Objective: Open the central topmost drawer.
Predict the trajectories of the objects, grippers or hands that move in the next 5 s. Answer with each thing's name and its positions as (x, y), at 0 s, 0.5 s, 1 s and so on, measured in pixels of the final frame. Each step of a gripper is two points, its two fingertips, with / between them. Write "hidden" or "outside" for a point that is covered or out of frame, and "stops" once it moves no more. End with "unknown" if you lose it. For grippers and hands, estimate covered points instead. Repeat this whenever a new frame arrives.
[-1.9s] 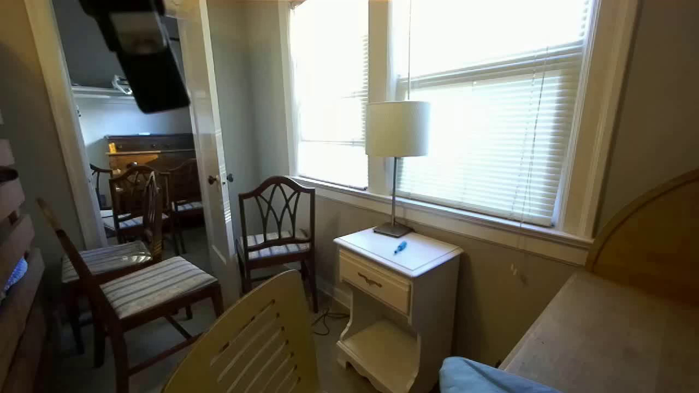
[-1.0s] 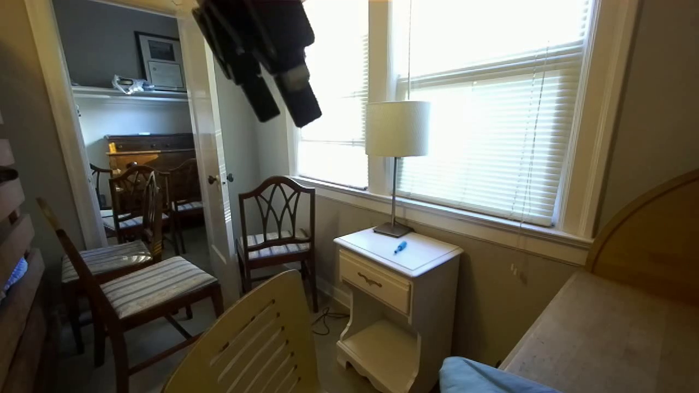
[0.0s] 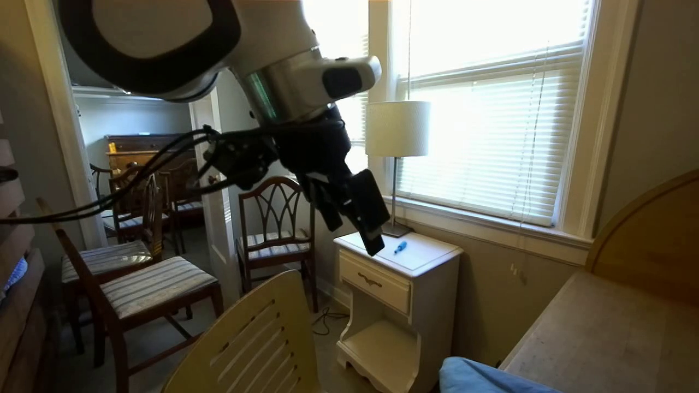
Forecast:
gripper: (376, 251)/(339, 230) (373, 257)/(338, 235) (368, 303)/(337, 279) (401, 337)/(368, 313) (413, 352)/(381, 327) (408, 389)/(376, 361) outside/(389, 387) outside outside outside outside

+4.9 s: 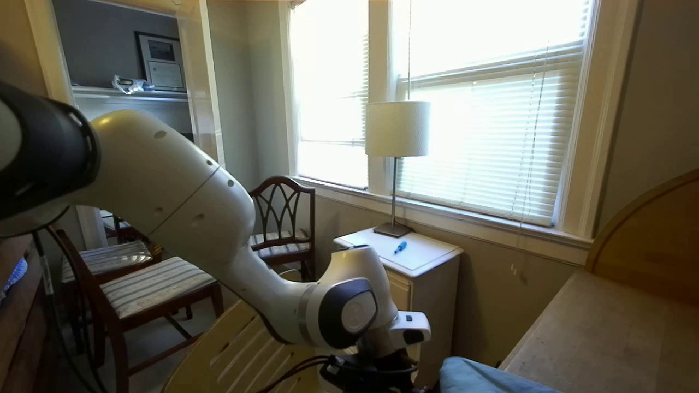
gripper: outside outside outside (386, 380)/(386, 380) (356, 343)/(348, 340) (393, 359)/(367, 351) outside/(388, 379) outside outside outside outside

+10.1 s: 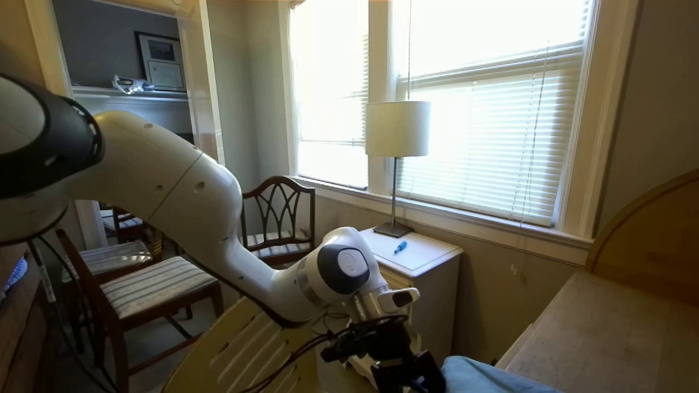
wooden dresser drawer: (513, 347) (513, 347) (513, 347) (513, 347) (513, 347) (512, 347) (508, 347) (468, 355) (461, 356) (456, 356) (452, 356)
gripper: outside outside outside outside outside outside outside outside (393, 385)/(381, 381) stops

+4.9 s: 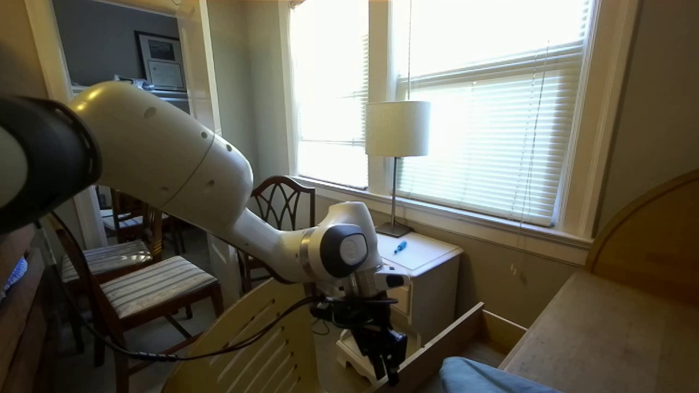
wooden dresser drawer: (452, 356) (452, 356) (452, 356) (452, 356) (452, 356) (451, 356) (446, 356) (436, 355) (427, 354) stops
gripper: (394, 382)/(381, 377) (393, 382)/(382, 376) (397, 384)/(380, 374) (410, 392)/(380, 373) outside/(385, 384) (394, 392)/(386, 385) (388, 387)/(380, 380) (379, 378)/(371, 373) (369, 370)/(361, 364) (369, 370)/(361, 364) (375, 349)/(351, 342)

